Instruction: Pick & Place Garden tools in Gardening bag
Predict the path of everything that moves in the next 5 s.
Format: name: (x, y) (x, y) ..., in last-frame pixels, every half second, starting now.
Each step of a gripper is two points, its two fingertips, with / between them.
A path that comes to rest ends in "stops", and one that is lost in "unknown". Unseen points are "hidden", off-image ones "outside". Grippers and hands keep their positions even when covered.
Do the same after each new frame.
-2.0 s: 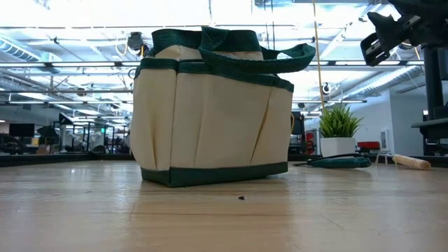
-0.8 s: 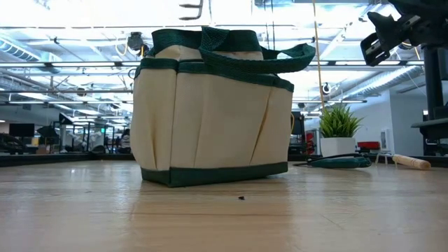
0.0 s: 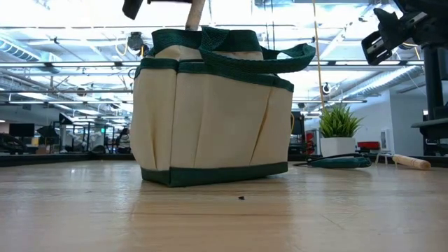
wooden-handled hand rake: (189, 39) (190, 66) (190, 87) (190, 96) stops
robot's left gripper: outside (205, 27)/(210, 20) (204, 30)/(211, 19) (201, 25)/(213, 2) outside outside (167, 10)/outside (168, 10)/outside (170, 2)/outside (153, 7)/outside (130, 37)/(122, 17)
robot's right gripper: outside/(374, 7) outside/(374, 7) outside/(374, 7) outside/(374, 6) outside/(374, 6) outside/(374, 6) (389, 4)/(372, 20) outside/(358, 15) outside/(359, 4) outside/(352, 9) outside/(337, 4)

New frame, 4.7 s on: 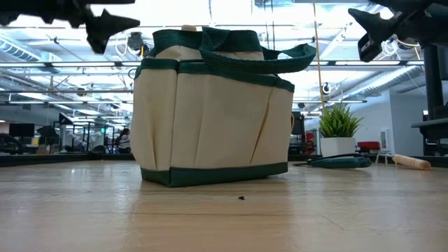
robot's left gripper: (142, 20)/outside (125, 45)/(116, 25) (123, 46)/(115, 29) (123, 43)/(114, 25) (124, 48)/(116, 29) (125, 52)/(114, 35) (119, 47)/(110, 31) (118, 51)/(110, 37) (118, 53)/(112, 40) stops
robot's right gripper: outside/(347, 7) outside/(328, 9) (309, 16)/(307, 27) (303, 26)/(302, 36) (299, 28)/(299, 37) (298, 27)/(299, 36) (296, 40)/(298, 47) (295, 74)/(298, 79) (302, 88)/(305, 94) (320, 109)/(324, 115) (334, 117)/(336, 121)

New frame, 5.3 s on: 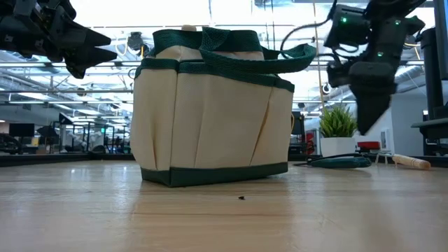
robot's left gripper: (118, 55)/(112, 41) (118, 55)/(112, 41) (118, 57)/(111, 43) (118, 57)/(111, 44) (117, 62)/(111, 48) stops
robot's right gripper: (357, 124)/(360, 128) (403, 129)/(407, 131) (428, 126)/(420, 130) outside/(442, 126) (428, 128)/(417, 130) (374, 87)/(362, 89) (372, 95)/(351, 94) (372, 99)/(350, 97) (377, 99)/(353, 98) (380, 98)/(355, 98) (417, 116)/(387, 119)

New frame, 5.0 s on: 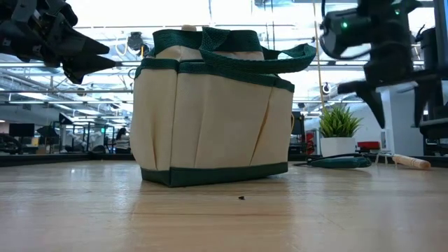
wooden-handled hand rake: (405, 161) (405, 161) (405, 161) (407, 161) (403, 161) (369, 149) (315, 106) (274, 54) (255, 18) hidden hidden
robot's right gripper: (417, 116)/(387, 119) (422, 130)/(392, 131) (427, 144)/(396, 144) (429, 159)/(401, 159) (408, 160)/(399, 159) (370, 147)/(363, 146) (310, 102)/(305, 100) (261, 44)/(259, 43) outside outside outside

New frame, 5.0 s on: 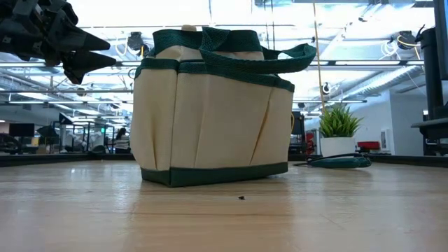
wooden-handled hand rake: hidden hidden hidden (182, 7) (186, 35) (195, 69) (200, 75) (201, 75) (202, 80) (203, 84) hidden
robot's left gripper: (117, 61)/(111, 46) (117, 62)/(111, 48) (117, 62)/(111, 48) (116, 66)/(110, 53) stops
robot's right gripper: outside outside outside outside outside (194, 28)/(197, 34) (198, 31)/(202, 37) (195, 35)/(199, 40) (193, 46)/(198, 50) (191, 44)/(197, 50) (182, 22)/(195, 37)

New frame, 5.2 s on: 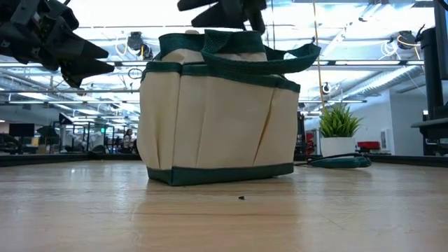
robot's right gripper: (182, 8)/(194, 23) outside outside outside outside outside outside outside outside outside outside

